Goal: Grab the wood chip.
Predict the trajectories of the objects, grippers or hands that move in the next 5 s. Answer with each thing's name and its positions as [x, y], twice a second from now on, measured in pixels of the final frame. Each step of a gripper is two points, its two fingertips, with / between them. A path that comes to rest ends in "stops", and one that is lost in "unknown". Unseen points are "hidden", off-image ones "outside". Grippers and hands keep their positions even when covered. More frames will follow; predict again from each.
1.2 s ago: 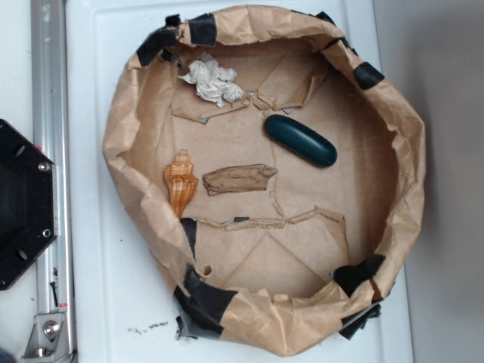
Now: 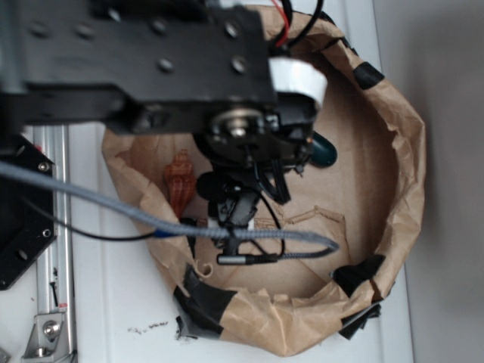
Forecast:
brown wood chip: hidden [239, 179] [239, 179] [238, 172] [224, 166] [224, 166] [224, 166] [224, 166] [224, 166] hidden hidden
robot's right gripper: [236, 124]/[237, 204] [247, 133]/[242, 199] [257, 140]/[252, 194] [256, 144]/[255, 179] [249, 140]/[248, 172] [261, 135]/[264, 158] [250, 110]/[255, 157] [239, 102]/[237, 176] [254, 125]/[247, 190] [223, 118]/[215, 180] [219, 110]/[212, 172]

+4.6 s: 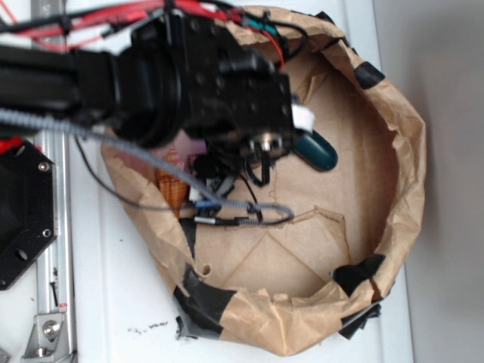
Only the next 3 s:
orange spiral seashell: [173, 181] [175, 182] [177, 183] [179, 184] [179, 184] [182, 182] [185, 180]
robot's right gripper: [221, 114]/[213, 176] [219, 110]/[212, 172] [220, 110]/[212, 171] [235, 133]/[228, 171] [235, 135]/[228, 170] [222, 135]/[216, 172] [236, 125]/[234, 174]

